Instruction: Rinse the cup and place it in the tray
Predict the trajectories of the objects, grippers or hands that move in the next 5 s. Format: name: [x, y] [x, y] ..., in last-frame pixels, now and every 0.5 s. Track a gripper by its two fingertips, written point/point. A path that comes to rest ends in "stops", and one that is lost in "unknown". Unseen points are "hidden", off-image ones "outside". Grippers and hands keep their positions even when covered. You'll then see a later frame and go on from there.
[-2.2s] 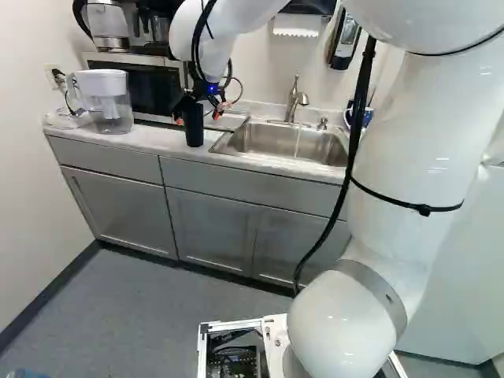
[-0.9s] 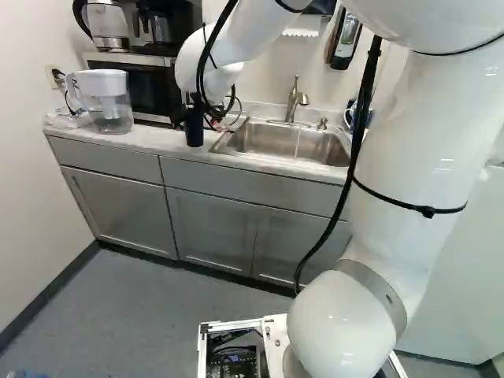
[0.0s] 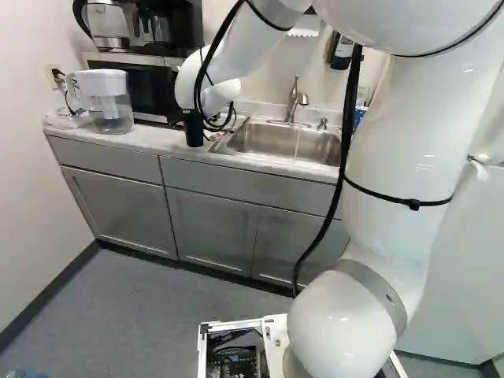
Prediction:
dark blue cup: [194, 124] [194, 124] [194, 124] [194, 124] [195, 123] [199, 118] [203, 113] [211, 107] [223, 103] [235, 104] [246, 108]
robot gripper: [176, 128]/[213, 139] [176, 128]/[213, 143] [177, 127]/[213, 137] [180, 126]/[210, 132] [186, 124]/[206, 127] [190, 119]/[209, 122] [194, 114]/[213, 117] [202, 108]/[221, 111] [213, 104]/[233, 107] [226, 105]/[245, 108] [237, 109]/[256, 112]

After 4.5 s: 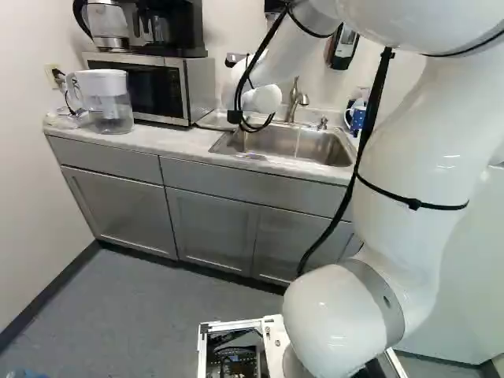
dark blue cup: [235, 104] [246, 108] [257, 112] [268, 115] [278, 121] [281, 129] [285, 137] [291, 141] stops
robot gripper: [226, 105]/[245, 108] [237, 109]/[256, 112] [248, 112]/[267, 115] [259, 115]/[278, 118] [269, 121]/[287, 124] [272, 129]/[291, 132] [276, 135]/[295, 139] [283, 138]/[301, 141] stops

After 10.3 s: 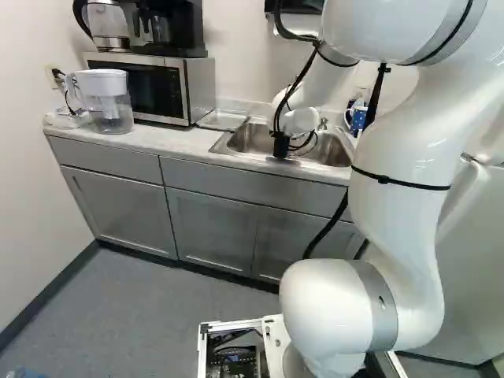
dark blue cup: [282, 140] [275, 132] [269, 124] [265, 117] [265, 113] [265, 113] [265, 112] stops
robot gripper: [273, 137]/[291, 140] [267, 130]/[285, 133] [260, 123]/[278, 126] [256, 116]/[274, 120] [257, 112]/[274, 116] [257, 109]/[272, 118] [257, 106]/[269, 120] [258, 104]/[266, 120] [258, 102]/[263, 120] [260, 101]/[260, 120] [262, 100]/[258, 119]

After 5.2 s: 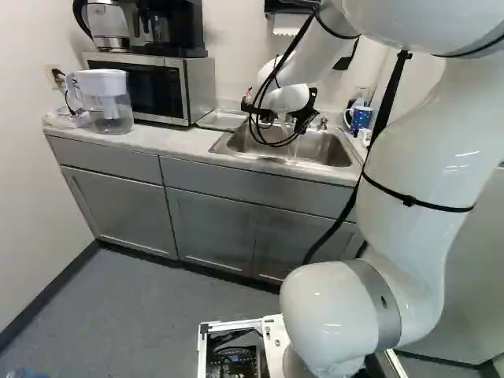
robot gripper: [263, 100]/[257, 118] [263, 100]/[257, 118] [264, 100]/[257, 117] [263, 100]/[257, 118] [261, 101]/[259, 119] [259, 102]/[262, 120] [258, 103]/[265, 120] [258, 105]/[268, 120] [257, 107]/[271, 119] [257, 110]/[274, 117] [257, 112]/[275, 116]

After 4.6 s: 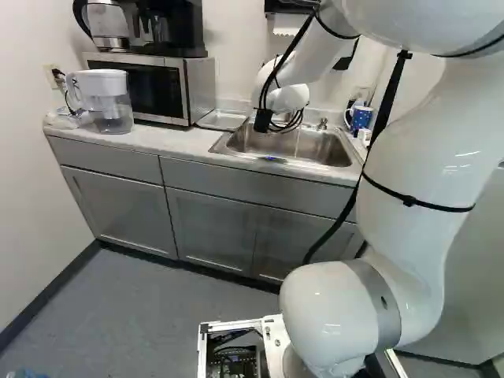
dark blue cup: [265, 113] [265, 113] [261, 106] [250, 98] [240, 98] [230, 98] [226, 104] [226, 109] stops
robot gripper: [257, 111]/[274, 117] [257, 113]/[275, 116] [253, 106]/[271, 109] [242, 98]/[260, 101] [232, 98]/[249, 100] [222, 98]/[238, 100] [218, 103]/[235, 106] [218, 108]/[235, 110] [213, 107]/[239, 111] [210, 101]/[242, 106] [209, 93]/[242, 98]

